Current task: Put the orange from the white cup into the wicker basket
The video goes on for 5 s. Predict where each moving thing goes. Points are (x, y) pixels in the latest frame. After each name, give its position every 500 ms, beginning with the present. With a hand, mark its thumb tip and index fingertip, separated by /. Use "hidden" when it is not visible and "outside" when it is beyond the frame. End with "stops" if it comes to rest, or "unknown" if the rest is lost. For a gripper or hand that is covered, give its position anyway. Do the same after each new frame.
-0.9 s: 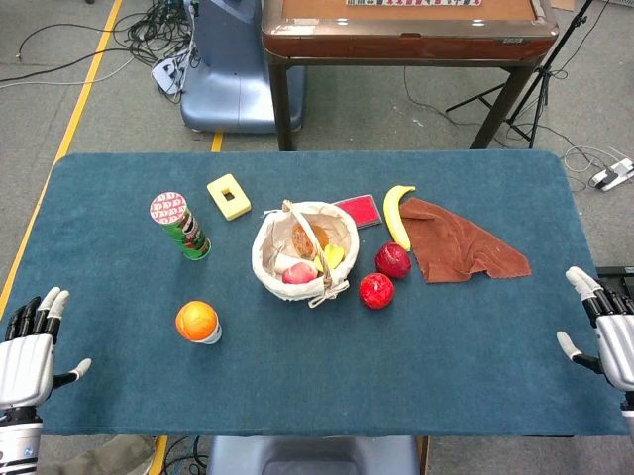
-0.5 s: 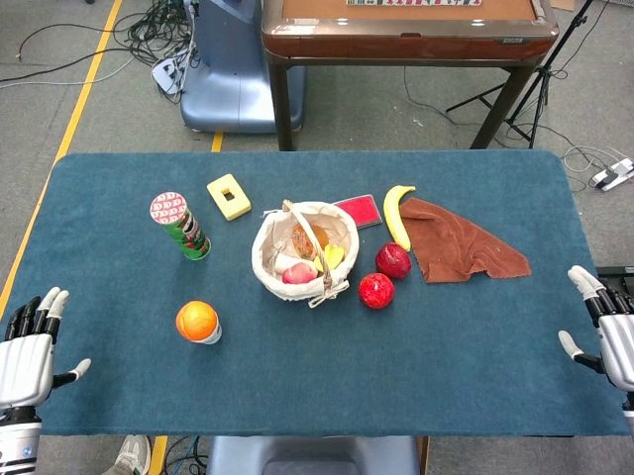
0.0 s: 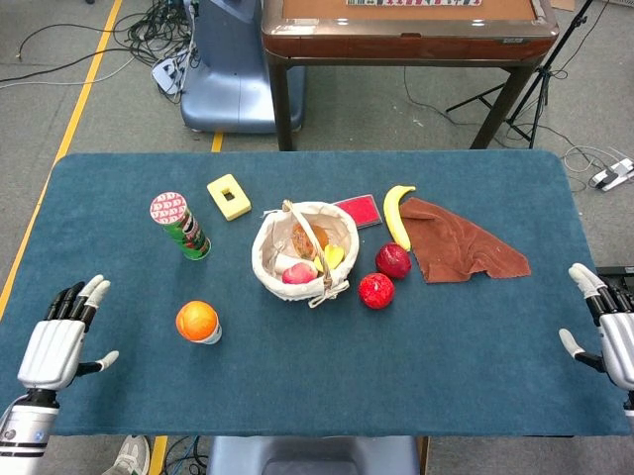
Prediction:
orange: (196, 321) (196, 321) (196, 321) (197, 319) (197, 309) (214, 299) (258, 289) (280, 280) (282, 261) (288, 239) (288, 239)
left hand: (116, 354)/(107, 283) (163, 350)/(179, 282) (190, 349)/(210, 285) (196, 345)/(213, 290) (198, 333)/(209, 284) (216, 323)/(224, 276) (259, 314)/(272, 269) (278, 303)/(294, 259) (271, 290)/(288, 244) (235, 293)/(245, 241) (166, 316)/(169, 261)

